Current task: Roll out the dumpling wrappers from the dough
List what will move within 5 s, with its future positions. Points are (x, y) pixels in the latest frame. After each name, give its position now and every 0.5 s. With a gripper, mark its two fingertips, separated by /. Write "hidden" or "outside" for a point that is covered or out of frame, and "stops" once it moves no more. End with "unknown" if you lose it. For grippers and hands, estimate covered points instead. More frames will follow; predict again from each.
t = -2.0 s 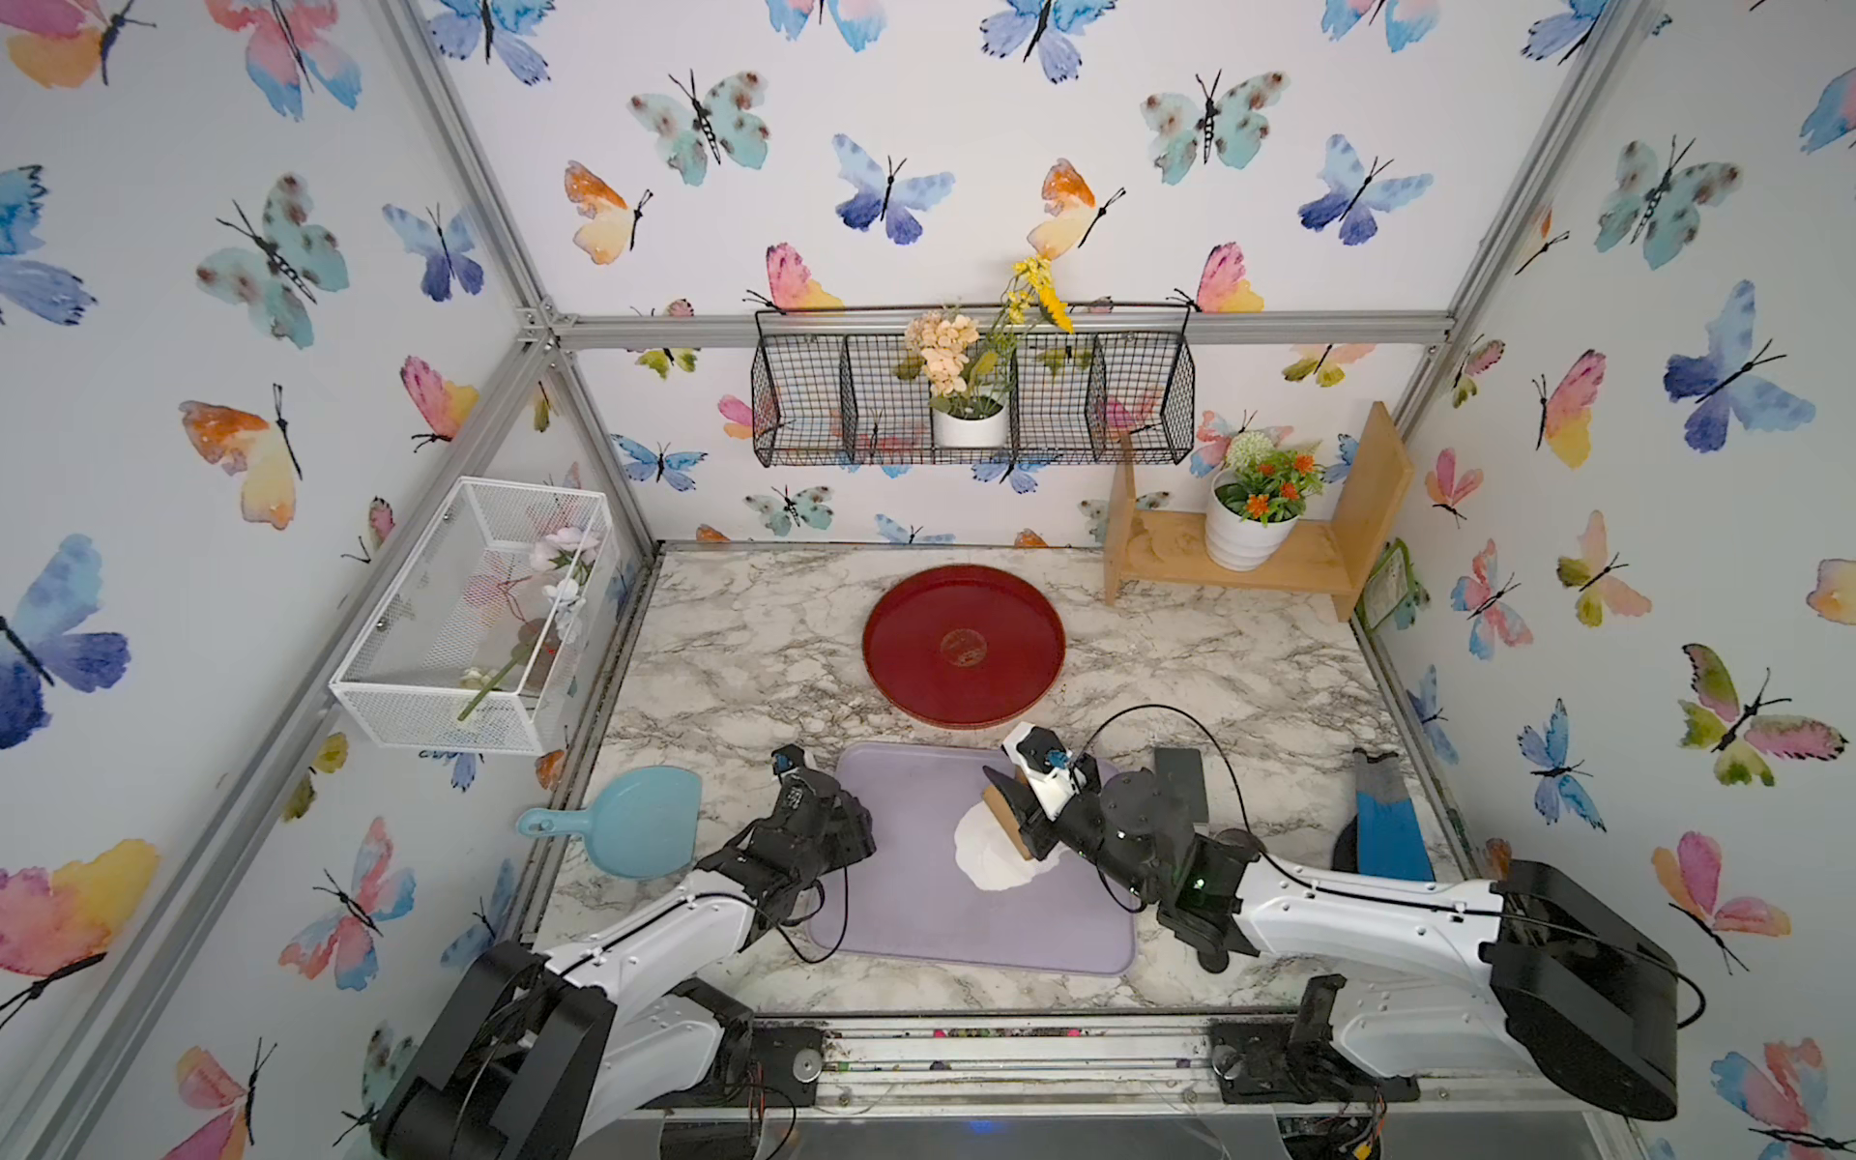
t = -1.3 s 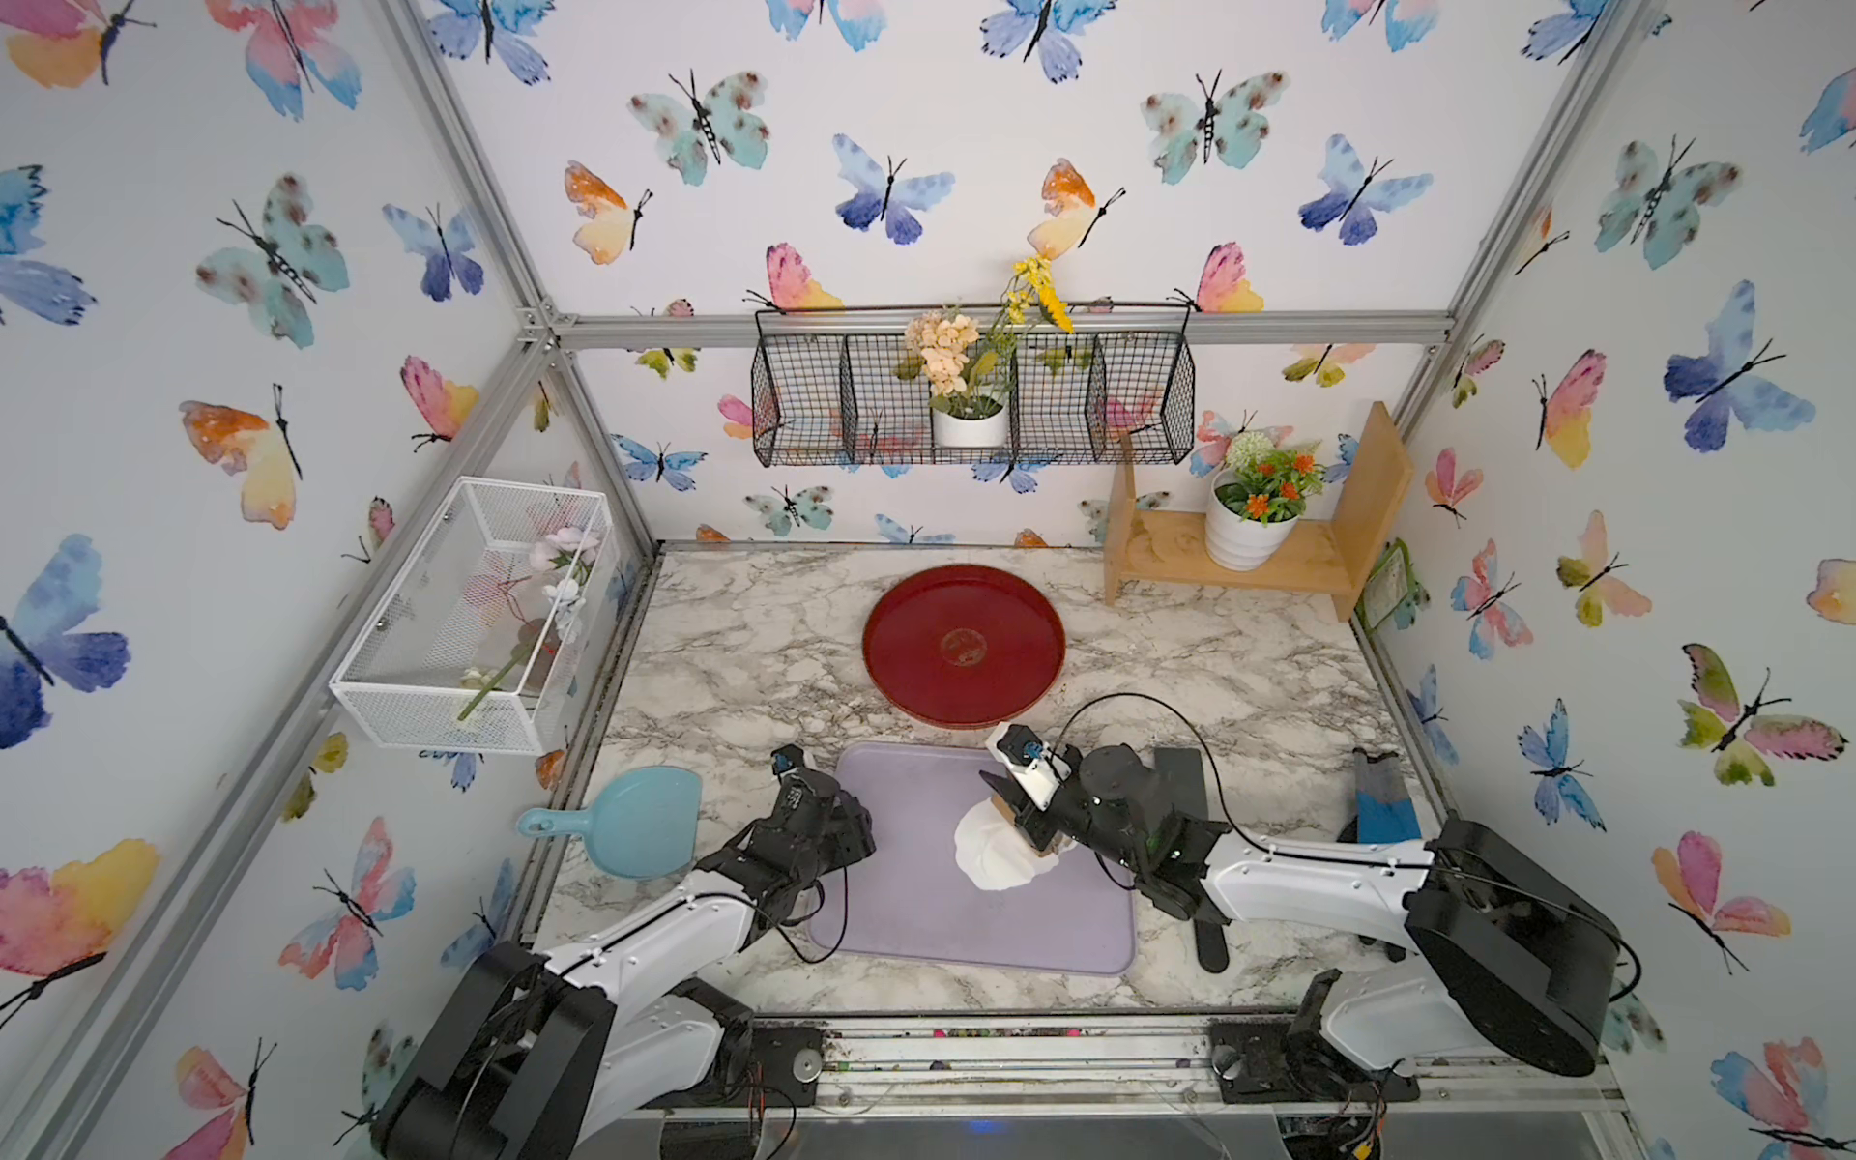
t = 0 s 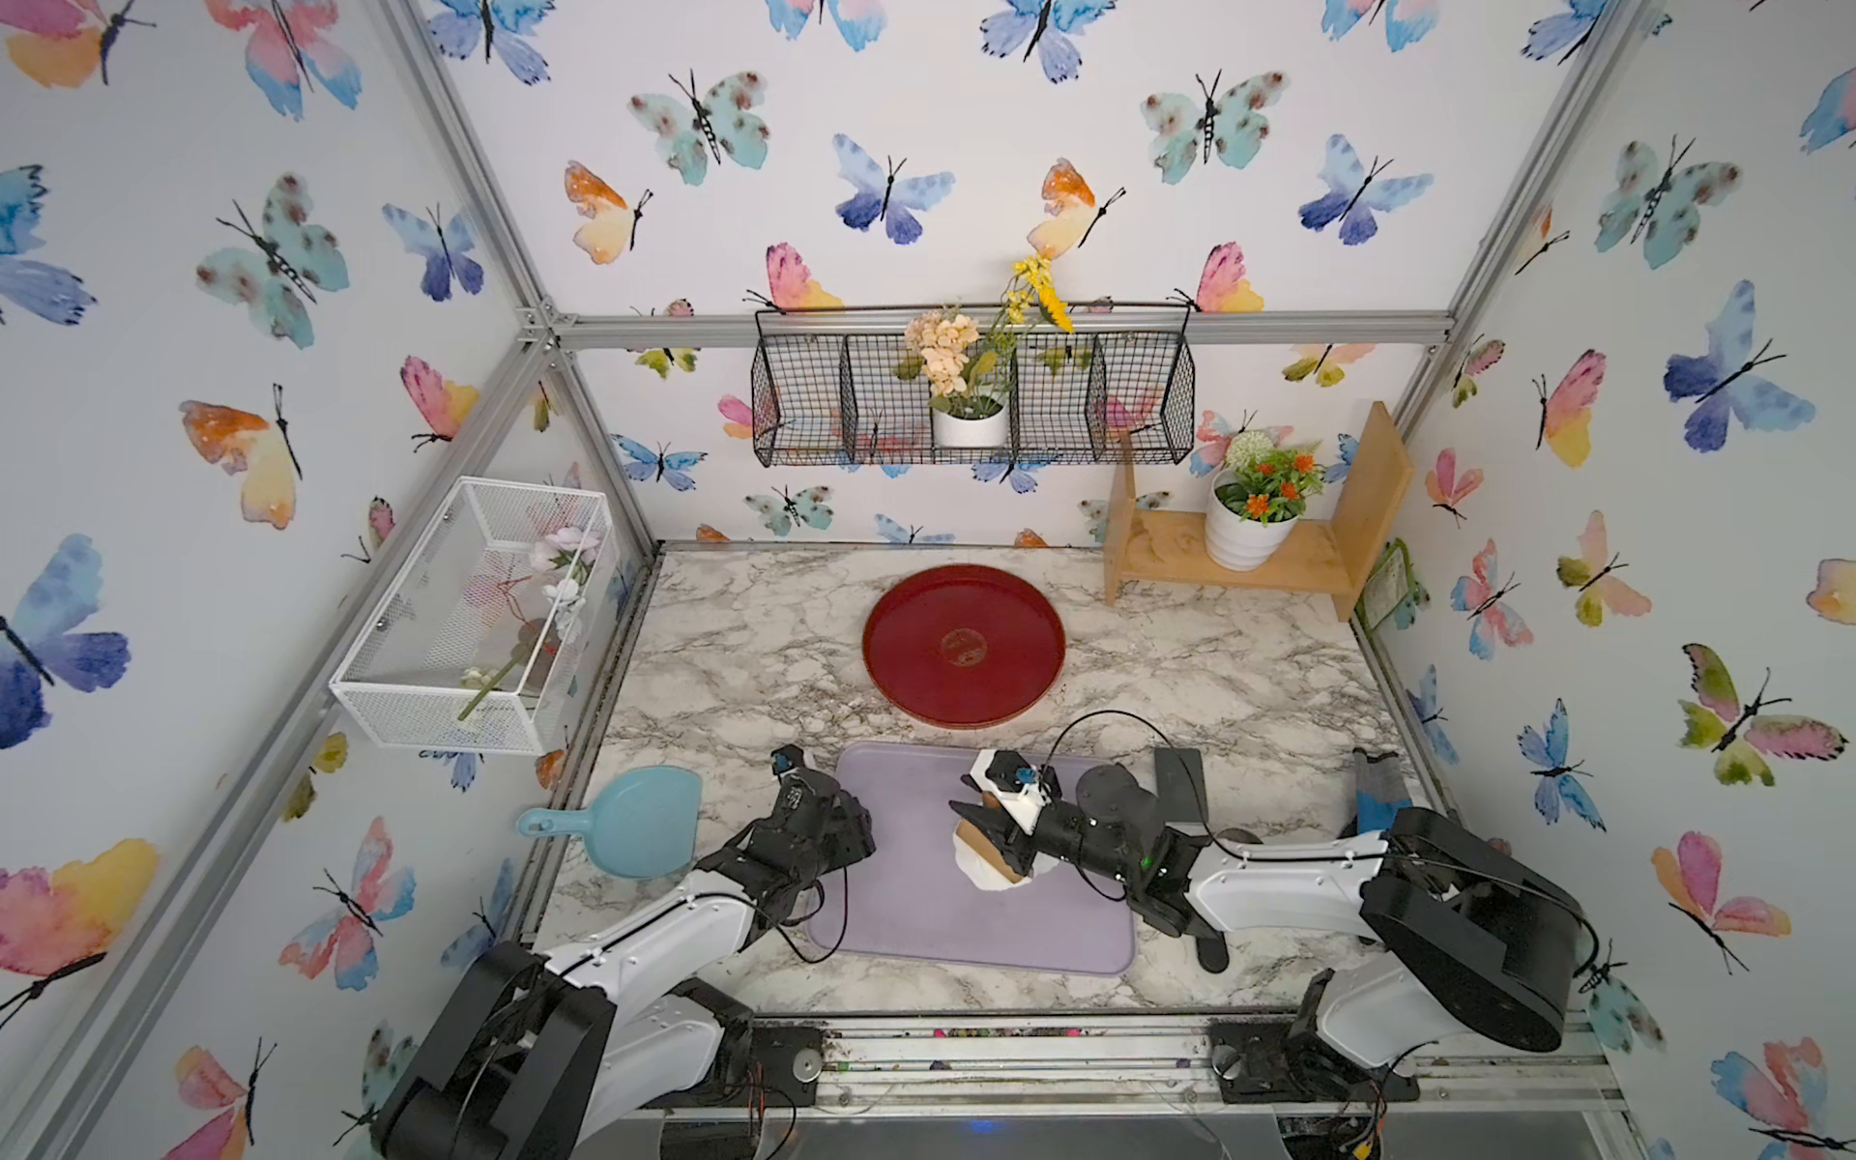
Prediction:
wooden dough roller: (1001, 838) (995, 846) (987, 855) (990, 857) (1000, 850) (1030, 807) (1025, 818) (1014, 834) (1008, 833) stops
robot's right gripper: (951, 812)/(962, 790) (948, 823)/(958, 801) (939, 837)/(949, 813) (934, 844)/(944, 820) (962, 816)/(978, 798) (1003, 744)/(1024, 729) (986, 783)/(1005, 767) (968, 788)/(986, 773) (1034, 760)/(1055, 751) (1021, 753)/(1041, 742) (961, 788)/(979, 775)

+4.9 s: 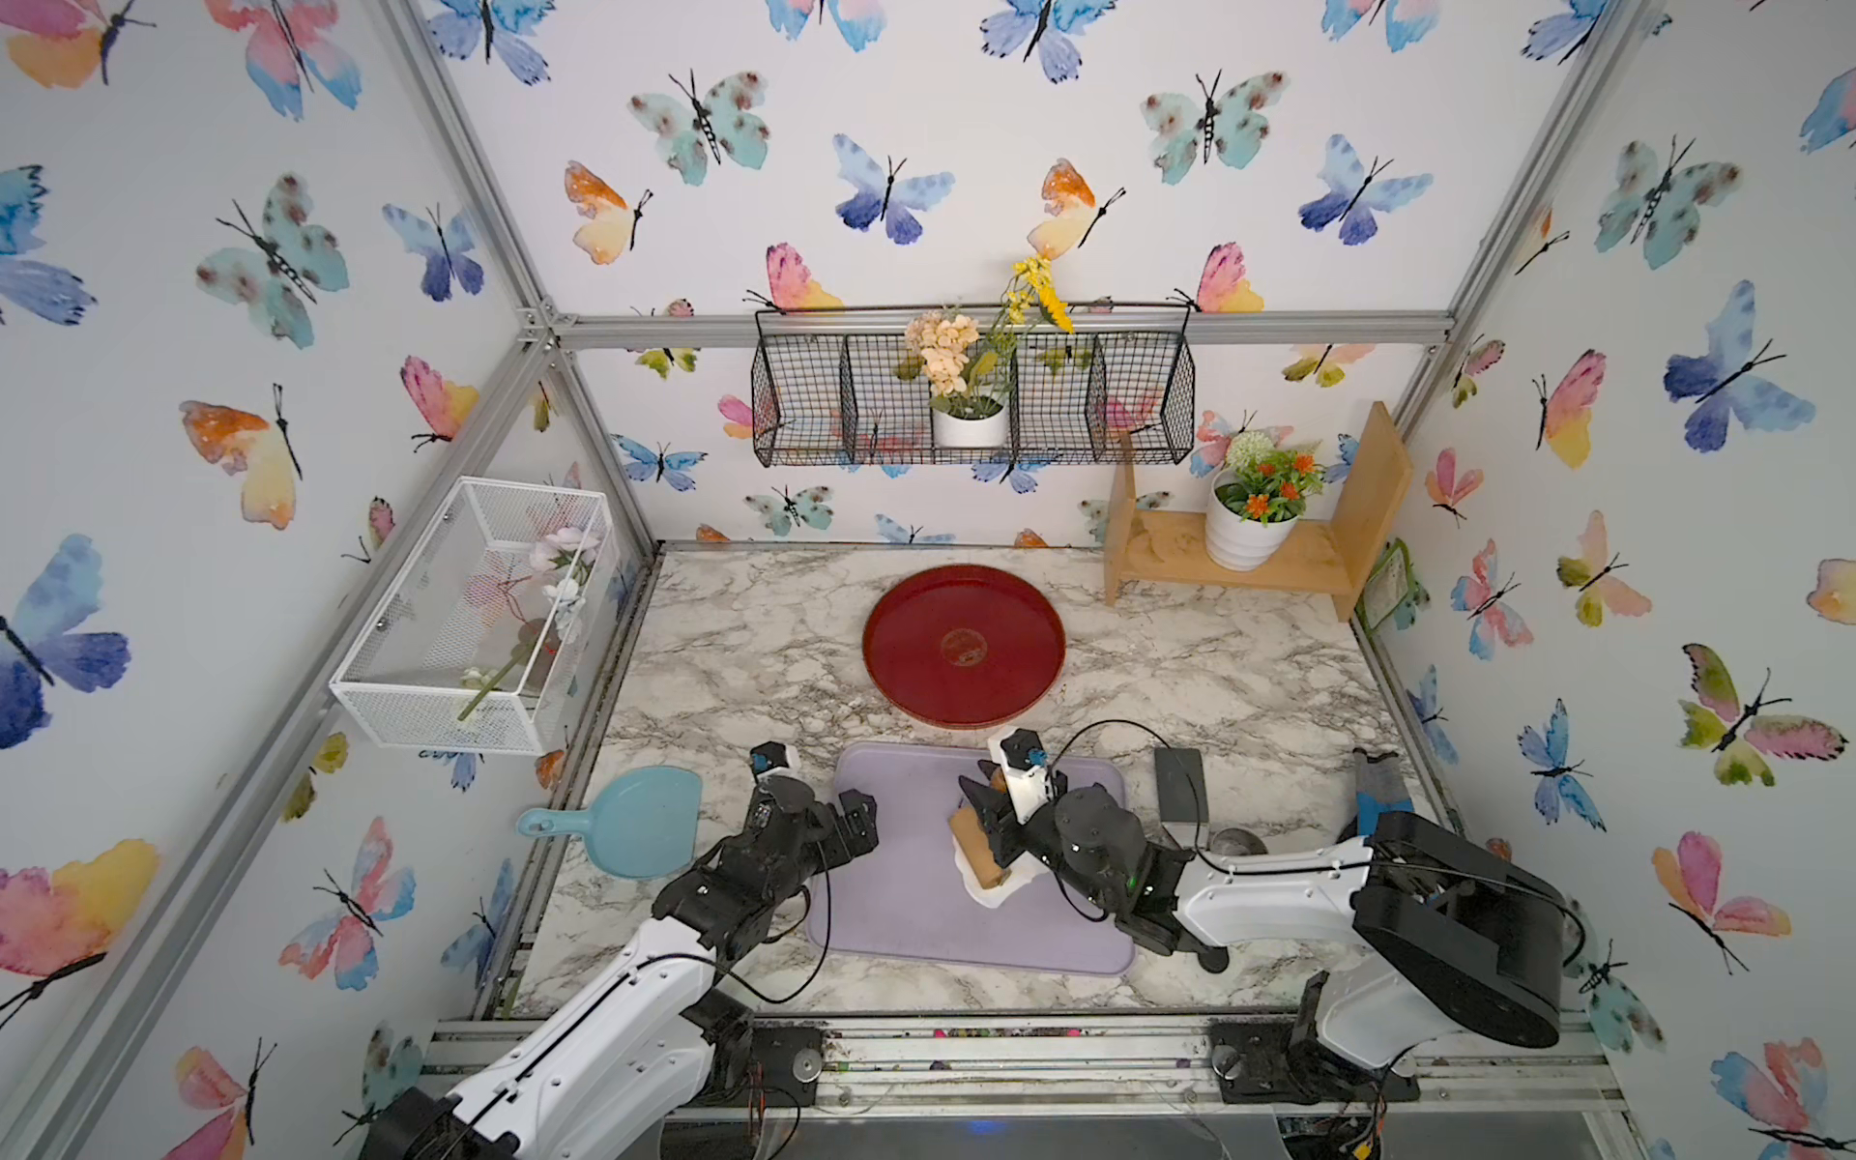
wooden dough roller: (995, 826) (1032, 826) (1040, 823) (1046, 822) (1060, 826) (1072, 829) (1068, 748) (1100, 718) (1121, 702) (1112, 703) (1106, 711)
robot's right gripper: (960, 785)/(978, 771) (1019, 771)/(1040, 764) (1054, 768)/(1076, 764) (982, 774)/(1003, 766) (1009, 772)/(1030, 767) (1062, 768)/(1085, 766) (1047, 691)/(1070, 686) (1091, 642)/(1112, 638) (1097, 638)/(1117, 635) (1102, 632)/(1138, 629) (1140, 642)/(1193, 648)

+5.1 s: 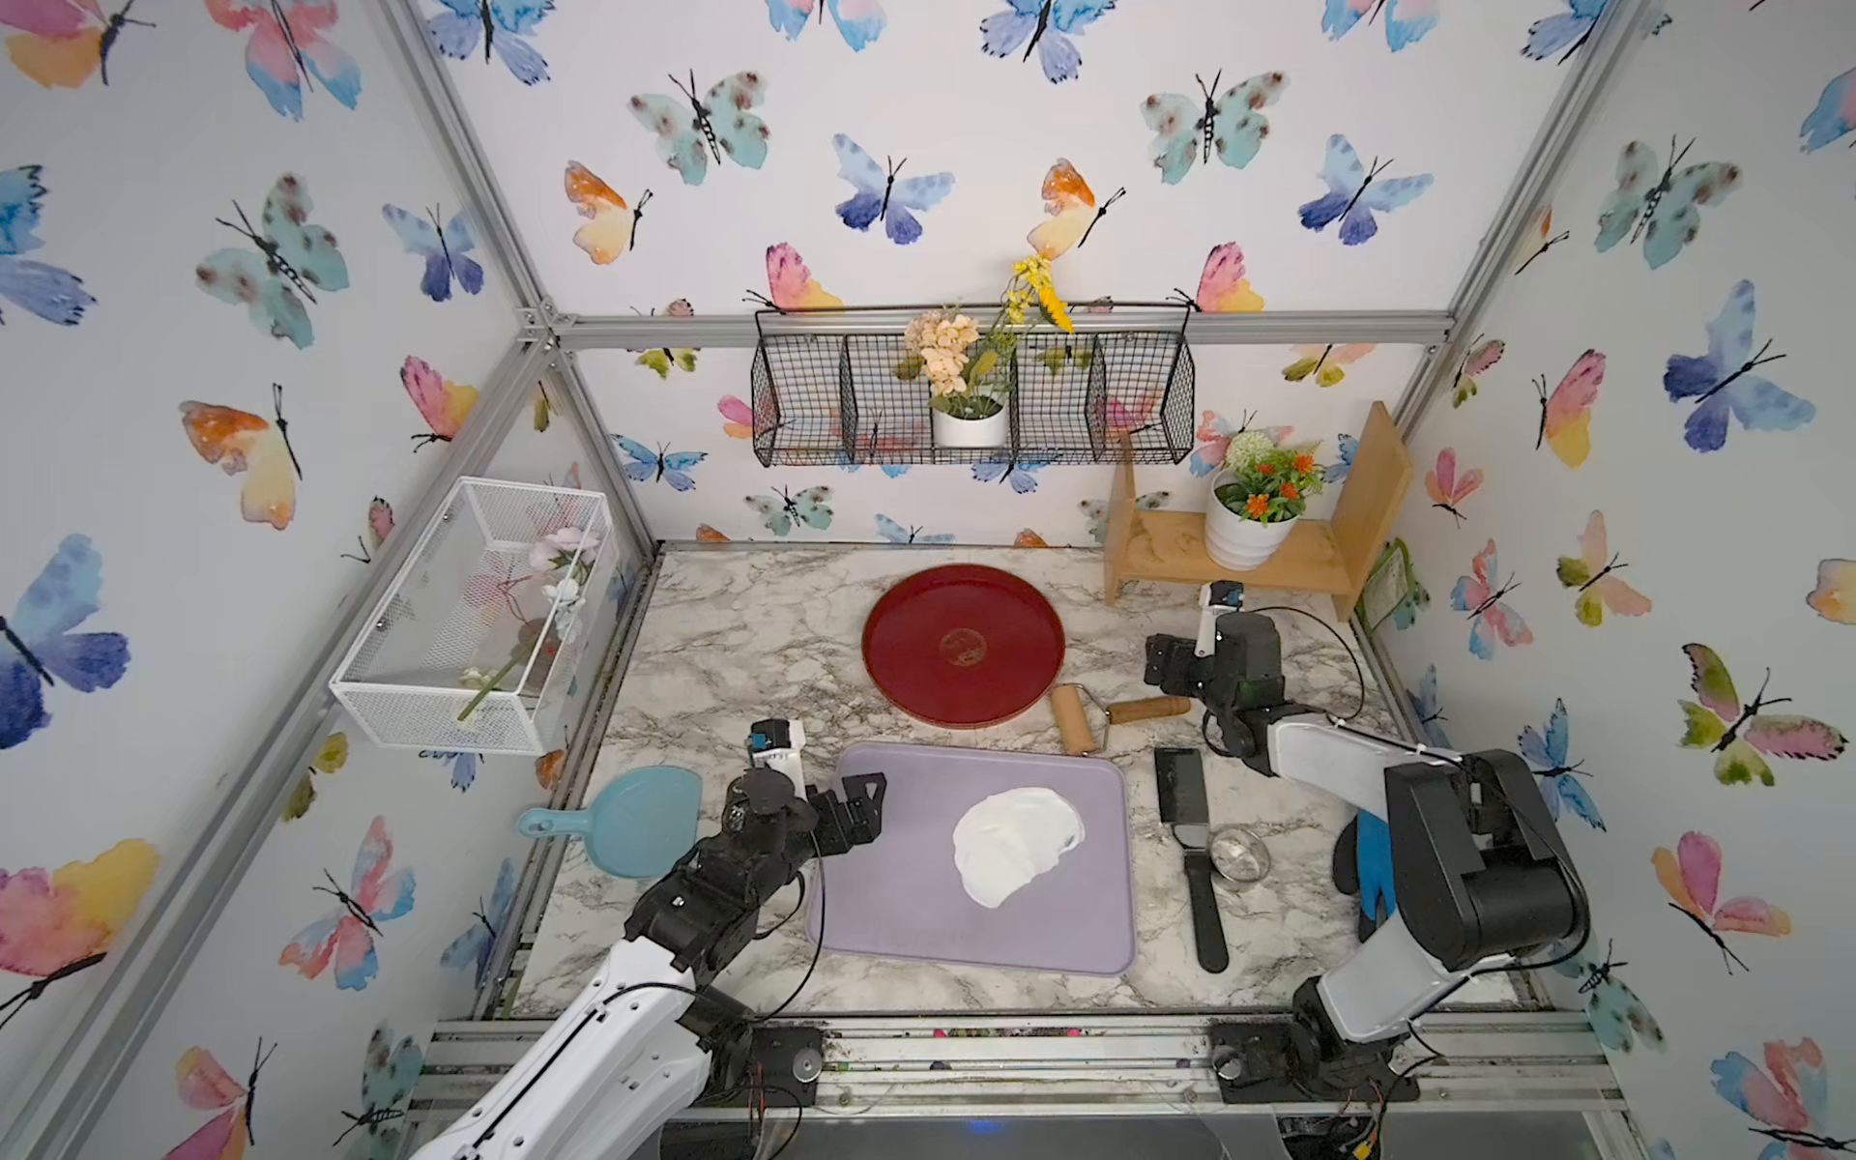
metal ring cutter: (1238, 853) (1238, 853) (1238, 853) (1238, 853) (1238, 853) (1242, 850) (1247, 846) (1228, 816) (1128, 801) (1006, 838) (1006, 841)
robot's right gripper: (1147, 641)/(1204, 648) (1180, 669)/(1246, 682) (1203, 795)/(1266, 815) (1221, 815)/(1270, 830) (1206, 838)/(1238, 850) (1203, 838)/(1226, 846) (1218, 841)/(1226, 843) (1229, 799)/(1234, 800) (1108, 773)/(1112, 772) (999, 830)/(1003, 828) (997, 838)/(1001, 835)

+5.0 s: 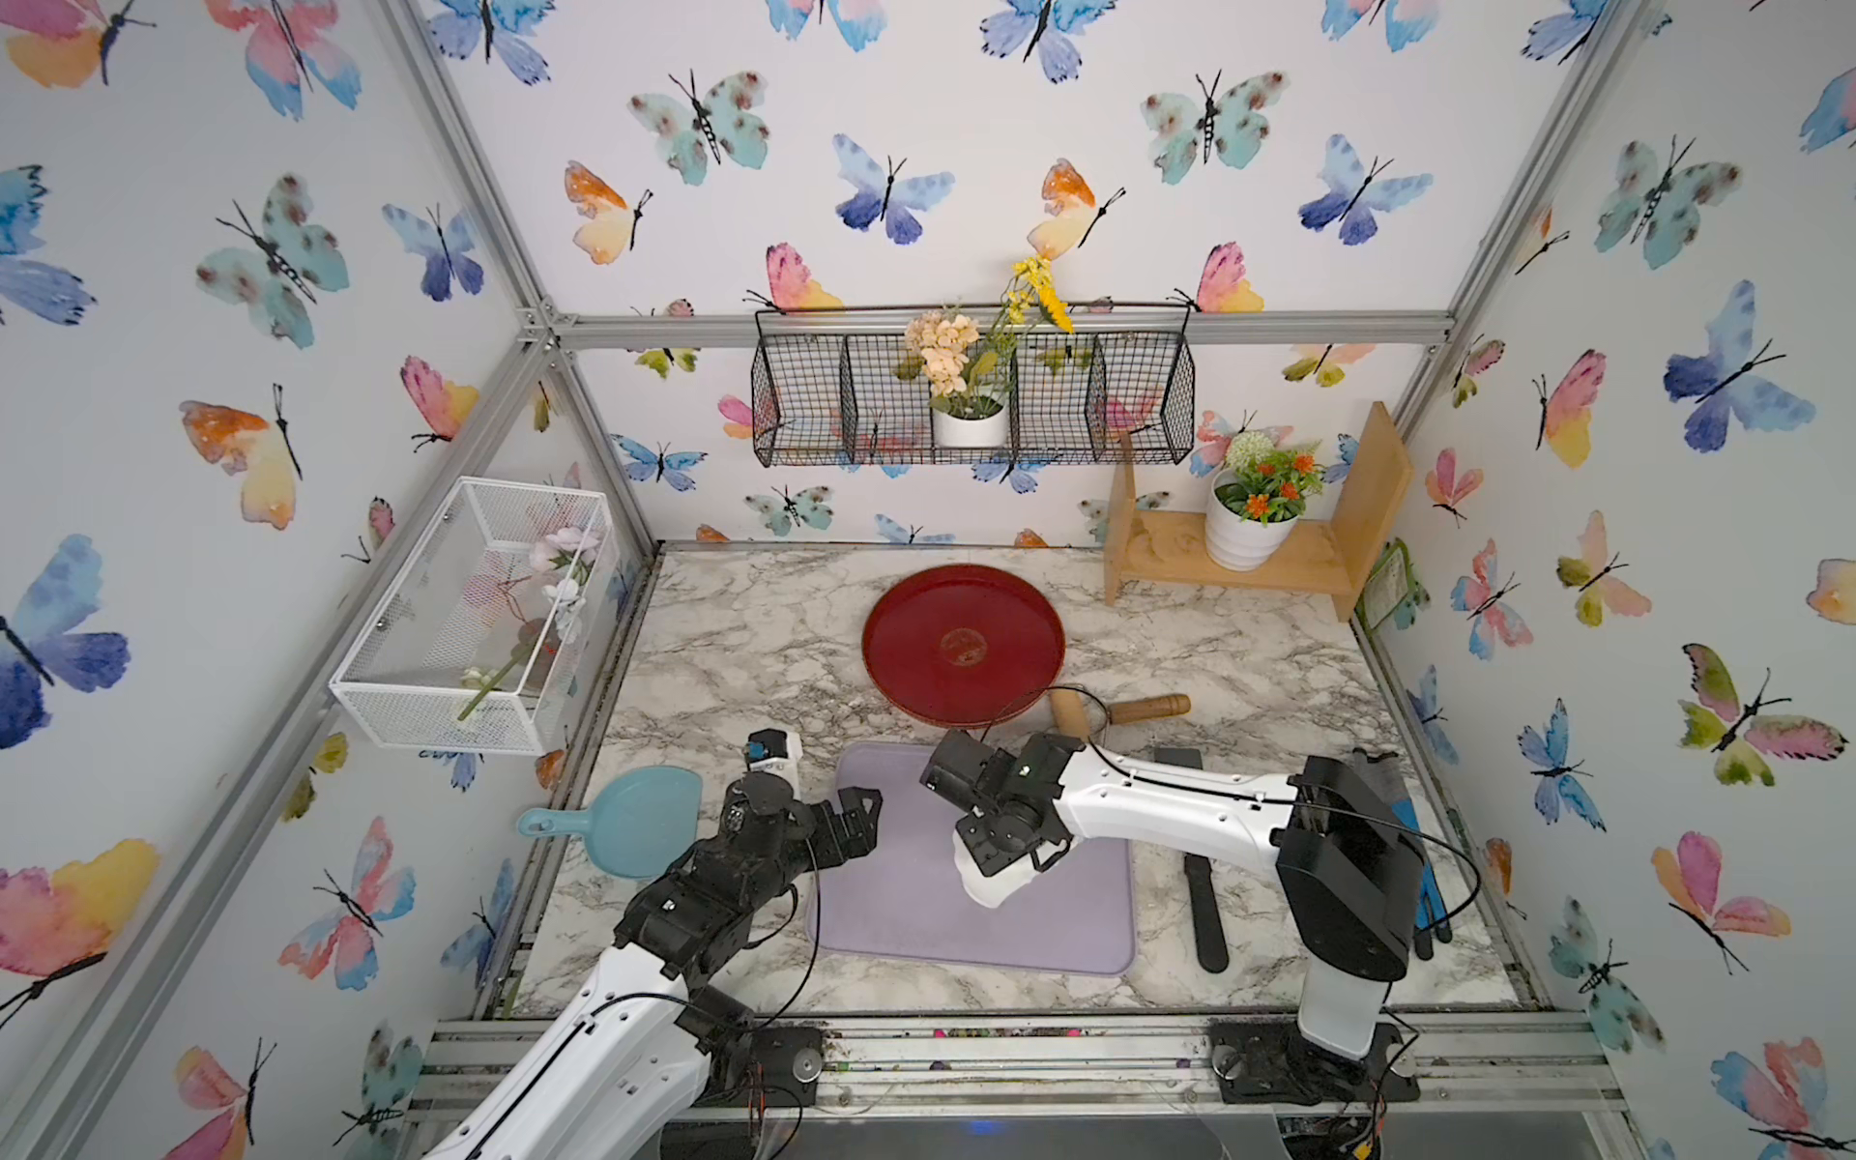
robot's left gripper: (810, 811)/(877, 796) (810, 811)/(877, 796) (810, 814)/(876, 799) (851, 801)/(920, 797) (934, 842)/(987, 849) (957, 840)/(997, 844) (973, 833)/(1002, 836) (980, 835)/(998, 837) stops
robot's right gripper: (997, 838)/(1001, 835) (994, 850)/(998, 847) (976, 847)/(994, 835) (991, 806)/(1017, 794) (1044, 824)/(1065, 818) (1034, 816)/(1051, 812) (1032, 822)/(1048, 819) stops

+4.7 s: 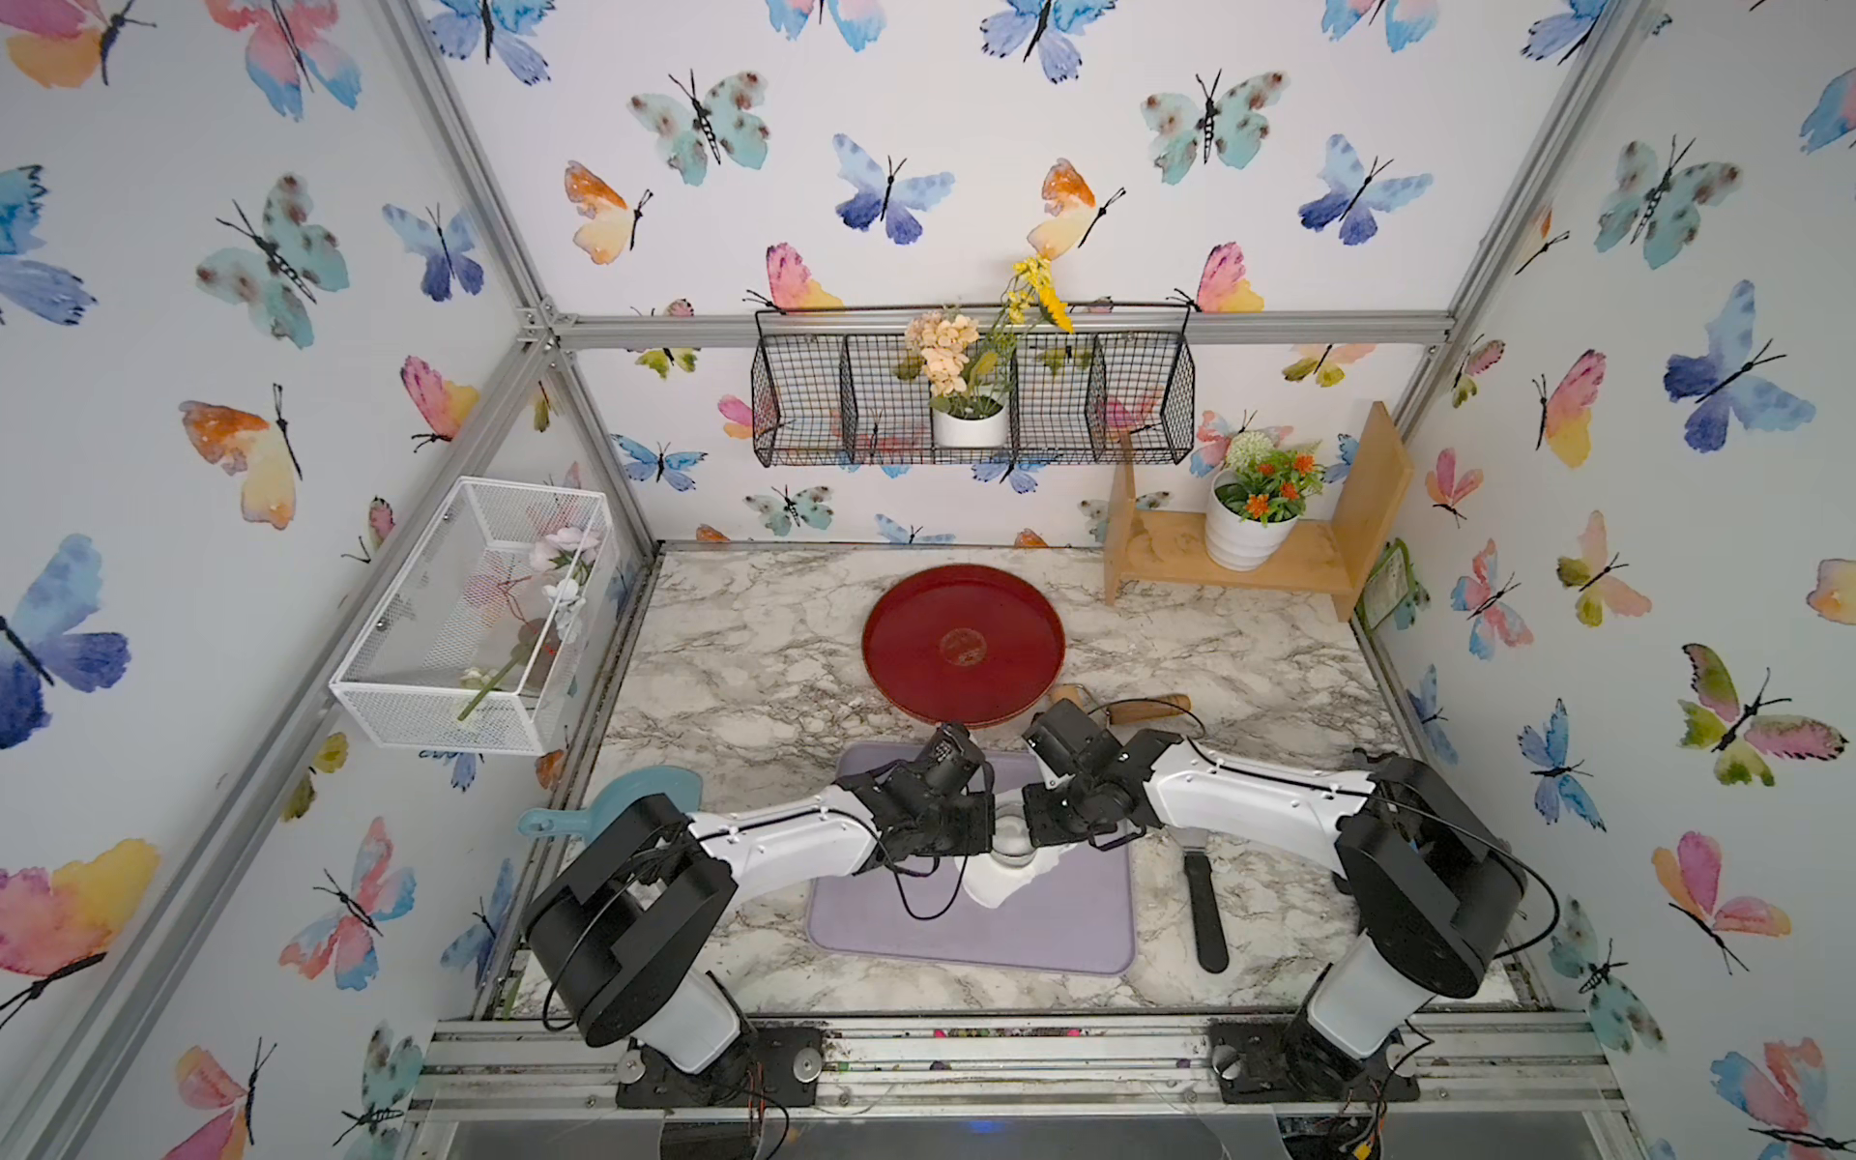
metal ring cutter: (1009, 838) (1009, 838) (1009, 838) (1009, 838) (1009, 838) (1009, 838) (1009, 838) (1009, 837) (1009, 835) (1009, 832) (1024, 792)
robot's left gripper: (987, 831)/(991, 831) (987, 831)/(991, 831) (987, 834)/(990, 833) (985, 834)/(989, 834) (987, 832)/(991, 831) (987, 830)/(991, 830) (986, 832)/(990, 832) (986, 835)/(989, 835) (974, 841)/(995, 841) (934, 838)/(981, 838) (912, 821)/(970, 821)
robot's right gripper: (1036, 826)/(1040, 825) (1035, 827)/(1038, 826) (1034, 828)/(1038, 828) (1033, 828)/(1037, 827) (1032, 828)/(1036, 827) (1033, 830)/(1036, 829) (1032, 828)/(1035, 827) (1032, 828)/(1036, 827) (1031, 824)/(1034, 823) (1033, 822)/(1036, 821) (1029, 789)/(1032, 788)

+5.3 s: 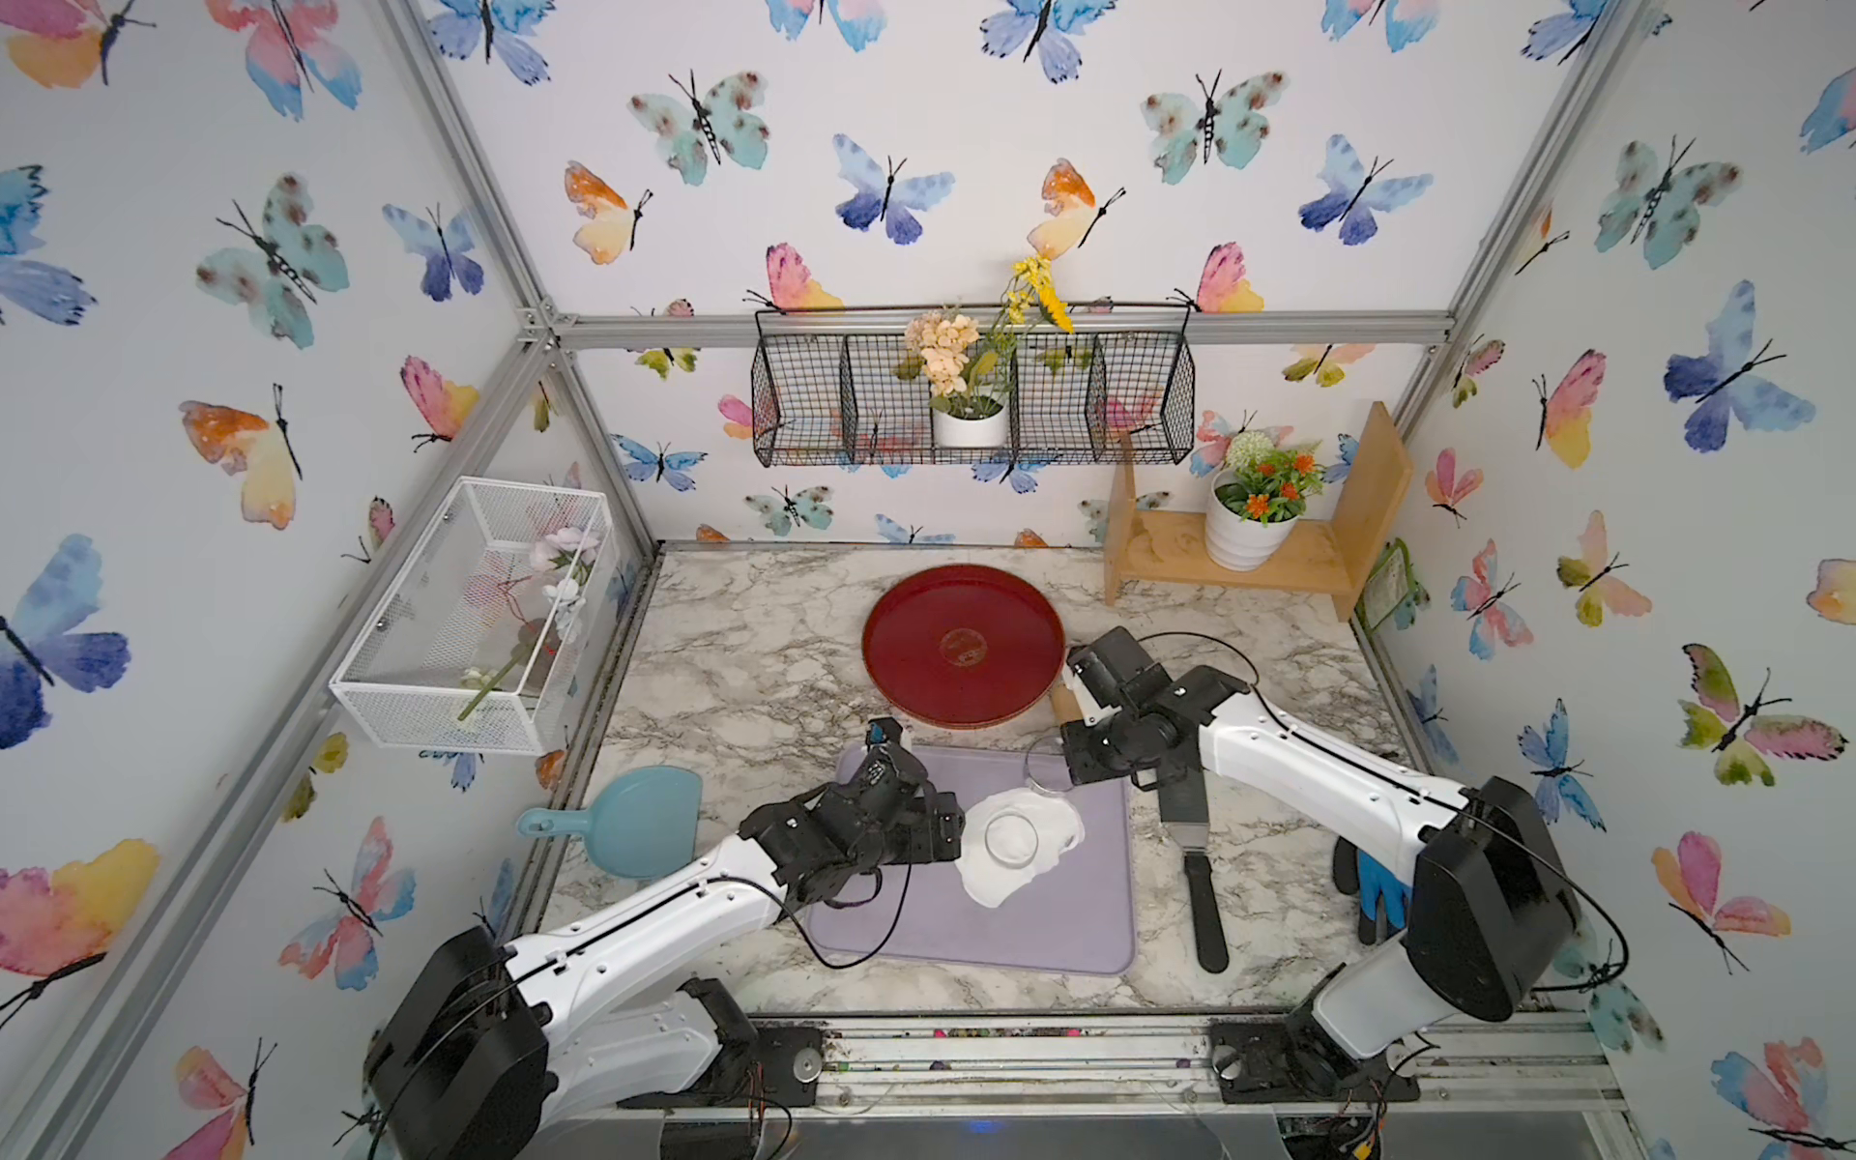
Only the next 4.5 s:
metal ring cutter: (1050, 766) (1137, 768) (1193, 764) (1227, 754) stops
robot's right gripper: (1073, 760)/(1077, 760) (1162, 771)/(1166, 771) (1210, 776)/(1214, 776) (1273, 748)/(1277, 750) (1260, 750)/(1279, 757) (1251, 686)/(1285, 698) (1100, 771)/(1127, 767) (1045, 808)/(1070, 798) (1055, 820)/(1080, 811) (1057, 825)/(1080, 817)

